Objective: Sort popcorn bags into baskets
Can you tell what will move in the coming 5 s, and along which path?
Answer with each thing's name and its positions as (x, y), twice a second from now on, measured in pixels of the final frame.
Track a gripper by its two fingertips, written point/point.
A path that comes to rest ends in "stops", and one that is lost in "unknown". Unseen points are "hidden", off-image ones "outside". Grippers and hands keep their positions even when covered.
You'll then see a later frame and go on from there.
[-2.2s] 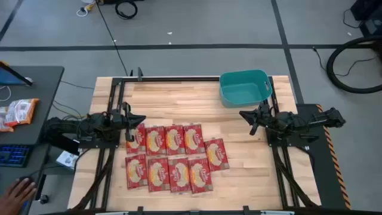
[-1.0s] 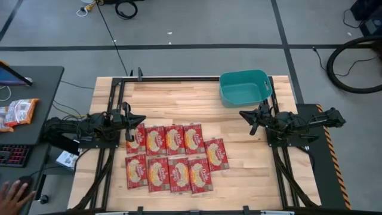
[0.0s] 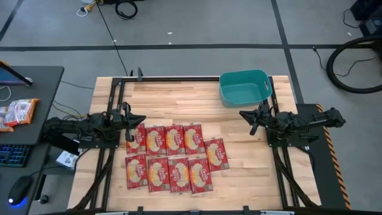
robot's left gripper: (146, 117)/(146, 117) (146, 117)/(146, 117) (146, 117)/(146, 117) (146, 117)/(146, 117) (146, 117)/(146, 117) (146, 117)/(146, 117) (145, 116)/(145, 117) (139, 111)/(139, 112) (140, 112)/(140, 113) (141, 115)/(141, 117) (142, 114)/(142, 119)
robot's right gripper: (239, 112)/(240, 112) (239, 112)/(240, 112) (239, 112)/(240, 112) (239, 112)/(240, 112) (239, 112)/(240, 112) (239, 112)/(240, 112) (241, 108)/(241, 107) (240, 117)/(240, 116) (227, 127)/(227, 127) (214, 133)/(215, 131) (204, 140)/(204, 135)

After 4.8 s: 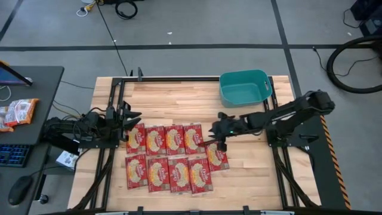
red popcorn bag: (217, 155) (217, 155) (217, 155) (217, 154) (217, 152) (216, 143) (217, 116) (224, 89) (234, 83) (235, 91) (235, 95)
robot's right gripper: (208, 137)/(209, 132) (202, 142)/(202, 138) (203, 142)/(203, 137) (206, 143)/(206, 138) (205, 141)/(205, 141) (208, 130)/(208, 130) (216, 106)/(216, 106) (230, 80)/(230, 80) (242, 74)/(242, 74) (237, 84)/(238, 83) (239, 86)/(240, 85)

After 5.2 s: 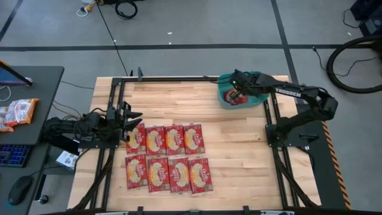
red popcorn bag: (200, 176) (200, 176) (200, 176) (200, 176) (200, 176) (200, 176) (200, 176) (200, 175) (200, 172) (200, 170) (200, 168)
robot's right gripper: (243, 88)/(244, 87) (239, 89)/(242, 87) (211, 108)/(213, 104) (199, 135)/(199, 131) (191, 155)/(191, 150) (192, 158)/(191, 151) (194, 157)/(192, 149) (194, 157)/(192, 149) (195, 155)/(194, 147) (195, 151)/(195, 150) (197, 144)/(197, 143)

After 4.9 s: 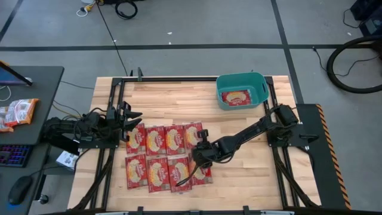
red popcorn bag: (195, 136) (200, 129) (212, 106) (226, 88) (238, 88) (250, 92) (250, 94) (243, 96) stops
robot's right gripper: (196, 146)/(196, 146) (203, 127)/(203, 127) (218, 102)/(218, 102) (235, 84)/(235, 84) (253, 79)/(254, 79) (258, 82)/(258, 82) (253, 85)/(254, 85) (239, 89)/(241, 88) (225, 94)/(227, 92) (214, 105)/(215, 102) (205, 128)/(205, 124)

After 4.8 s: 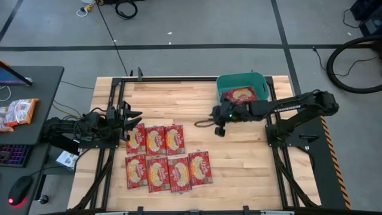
red popcorn bag: (175, 140) (175, 140) (175, 140) (175, 140) (174, 139) (175, 135) (175, 130) (182, 116) (202, 97) (223, 89) (236, 88)
robot's right gripper: (208, 120)/(209, 116) (198, 139)/(198, 135) (192, 151)/(190, 146) (188, 145)/(183, 139) (182, 152)/(177, 148) (180, 147)/(178, 146) (178, 140)/(178, 140) (183, 125)/(183, 125) (199, 104)/(199, 104) (221, 95)/(221, 95) (233, 95)/(233, 95)

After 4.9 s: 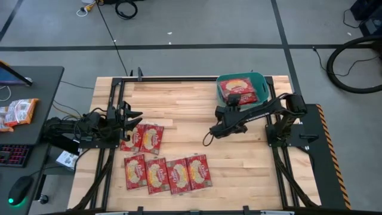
red popcorn bag: (236, 87) (236, 91) (236, 94) stops
red popcorn bag: (199, 172) (199, 172) (199, 172) (199, 172) (199, 172) (199, 172) (199, 172) (199, 172) (198, 172) (198, 172) (195, 165)
robot's right gripper: (231, 95)/(231, 95) (239, 95)/(240, 94) (242, 98)/(242, 95) (233, 95)/(235, 91) (208, 115)/(209, 111) (193, 134)/(193, 129) (185, 142)/(184, 138) (183, 154)/(181, 151) (202, 168)/(200, 164) (203, 175)/(200, 171) (202, 162)/(200, 159)

